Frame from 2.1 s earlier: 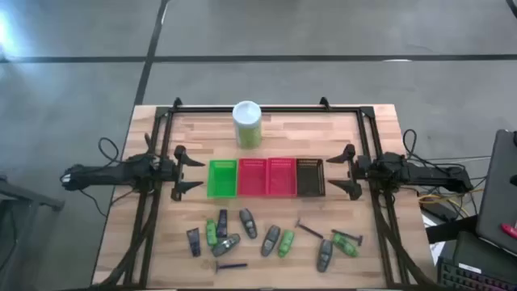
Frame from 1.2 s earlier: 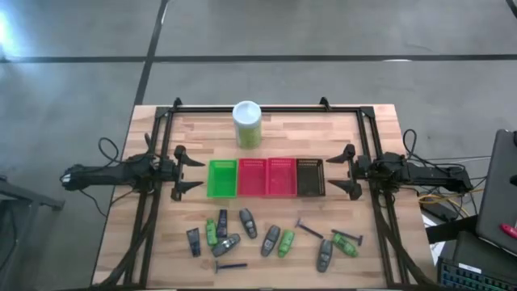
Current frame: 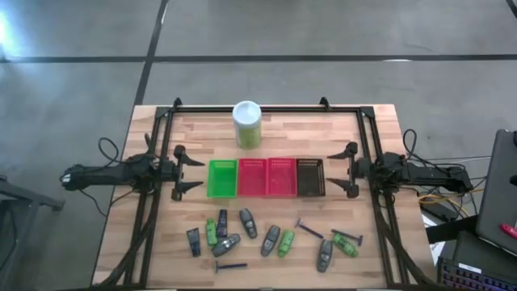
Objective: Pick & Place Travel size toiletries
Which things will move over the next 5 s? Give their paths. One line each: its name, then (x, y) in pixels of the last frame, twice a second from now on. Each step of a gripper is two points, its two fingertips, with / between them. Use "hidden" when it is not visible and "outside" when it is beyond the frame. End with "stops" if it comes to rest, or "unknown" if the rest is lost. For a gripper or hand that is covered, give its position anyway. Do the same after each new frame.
robot's left gripper: (206, 166)/(204, 183) (197, 146)/(194, 152) (195, 141)/(193, 144) (193, 148)/(200, 148) (187, 163)/(201, 166) (192, 163)/(206, 168) (191, 156)/(206, 161) (194, 154)/(206, 163) (198, 152)/(208, 164) stops
robot's right gripper: (327, 178)/(326, 158) (336, 148)/(330, 147) (338, 141)/(333, 143) (335, 144)/(330, 147) (325, 153)/(324, 157) (321, 157)/(323, 160) (319, 176)/(330, 176) (317, 202)/(334, 203) (322, 242)/(343, 244) (317, 248)/(337, 251) (318, 250)/(335, 252)

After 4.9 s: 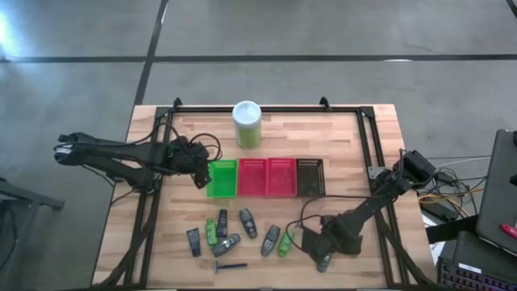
gray deodorant bottle: (325, 255) (325, 255) (325, 255) (325, 255) (325, 255) (325, 256) (320, 255) (306, 231) (289, 166) (278, 127) (276, 125)
robot's left gripper: (200, 153)/(209, 166) (203, 151)/(212, 165) (204, 149)/(212, 162) (204, 148)/(212, 162) (205, 148)/(213, 161) (205, 147)/(213, 161) (206, 147)/(214, 161) (221, 150)/(227, 165) (244, 137)/(247, 156) (247, 128)/(253, 143) (258, 126)/(264, 141)
robot's right gripper: (318, 250)/(336, 252) (317, 252)/(331, 254) (316, 249)/(334, 252) (316, 250)/(334, 252) (317, 250)/(332, 252) (315, 252)/(331, 254) (317, 251)/(327, 252) (300, 221)/(309, 224) (289, 147)/(295, 151) (282, 115)/(287, 120) (279, 110)/(282, 115)

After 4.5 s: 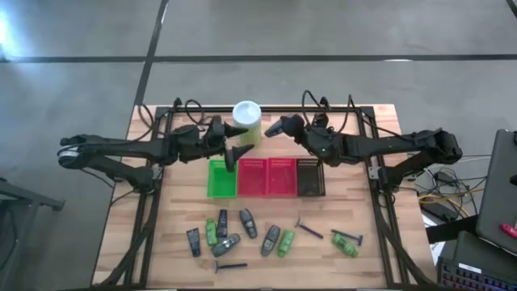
gray deodorant bottle: (278, 127) (276, 125) (274, 123) (272, 123) (270, 125) (261, 129) (222, 141) (219, 170) (220, 176) (224, 180) (220, 183)
robot's left gripper: (247, 128)/(253, 143) (258, 126)/(264, 141) (265, 120)/(272, 135) (267, 119)/(273, 133) (269, 122)/(273, 131) (258, 119)/(262, 127) (212, 136)/(219, 139) (215, 171)/(222, 175) (216, 177)/(223, 180) (218, 179)/(229, 184) (215, 185)/(225, 193)
robot's right gripper: (282, 115)/(287, 120) (279, 110)/(282, 115) (277, 112)/(280, 116) (277, 112)/(280, 117) (275, 115)/(278, 119) (280, 116)/(288, 122) (308, 116)/(320, 121) (313, 118)/(326, 119) (311, 122)/(325, 123) (311, 123)/(324, 124) (306, 149)/(320, 147)

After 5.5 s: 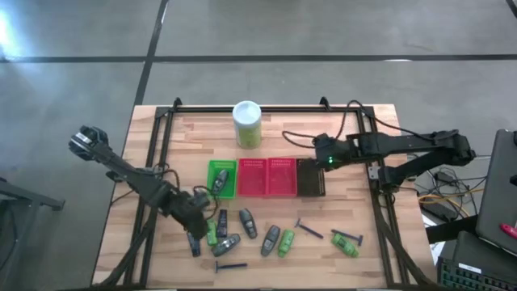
robot's left gripper: (203, 219)/(208, 230) (213, 234)/(215, 248) (215, 226)/(218, 241) (219, 208)/(222, 223) (220, 228)/(223, 243) (217, 233)/(222, 249) (222, 236)/(228, 255) (218, 238)/(225, 256) (216, 238)/(224, 254) (218, 238)/(226, 254) (221, 240)/(227, 251)
robot's right gripper: (299, 169)/(312, 163) (295, 174)/(311, 169) (297, 173)/(311, 165) (299, 187)/(312, 179) (305, 187)/(319, 179) (306, 179)/(319, 168) (306, 176)/(318, 165) (306, 175)/(318, 163) stops

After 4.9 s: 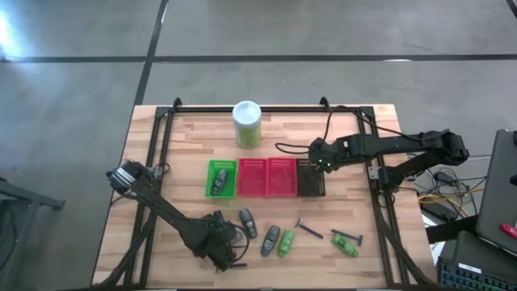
gray deodorant bottle: (228, 242) (226, 223) (226, 179) (228, 182) (228, 183) (229, 184) (229, 184) (229, 184) hidden hidden hidden
robot's left gripper: (221, 237)/(227, 249) (219, 214)/(229, 221) (223, 178)/(233, 178) (220, 180)/(232, 179) (220, 172)/(232, 180) (202, 176)/(209, 189) (205, 183)/(205, 199) (239, 192)/(231, 205) (255, 208)/(243, 217) (254, 211)/(243, 220) (252, 211)/(238, 221)
robot's right gripper: (306, 172)/(319, 160) (306, 172)/(319, 160) (306, 171)/(319, 160) (306, 171)/(319, 160) (298, 182)/(310, 172) (284, 217)/(298, 211) (284, 207)/(301, 202) (306, 183)/(323, 180) (322, 175)/(337, 173) stops

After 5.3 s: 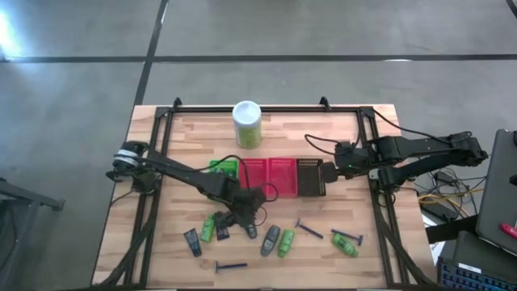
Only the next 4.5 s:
gray deodorant bottle: (248, 223) (248, 223) (248, 223) (242, 206) (233, 186) (227, 174) (221, 176) (218, 177) (223, 178) (223, 179)
robot's left gripper: (256, 212)/(242, 222) (254, 214)/(240, 223) (252, 215)/(241, 222) (249, 208)/(241, 217) (237, 184)/(238, 196) (212, 173)/(222, 177) (209, 178)/(219, 179) (212, 179)/(222, 180) (212, 178)/(225, 180) (225, 178)/(231, 192)
robot's right gripper: (321, 177)/(336, 175) (321, 177)/(336, 174) (321, 176)/(336, 174) (321, 176)/(336, 174) (321, 176)/(336, 173) (321, 175)/(336, 172) (321, 174)/(336, 171) (320, 174)/(336, 171) (320, 174)/(336, 172) (304, 188)/(317, 184)

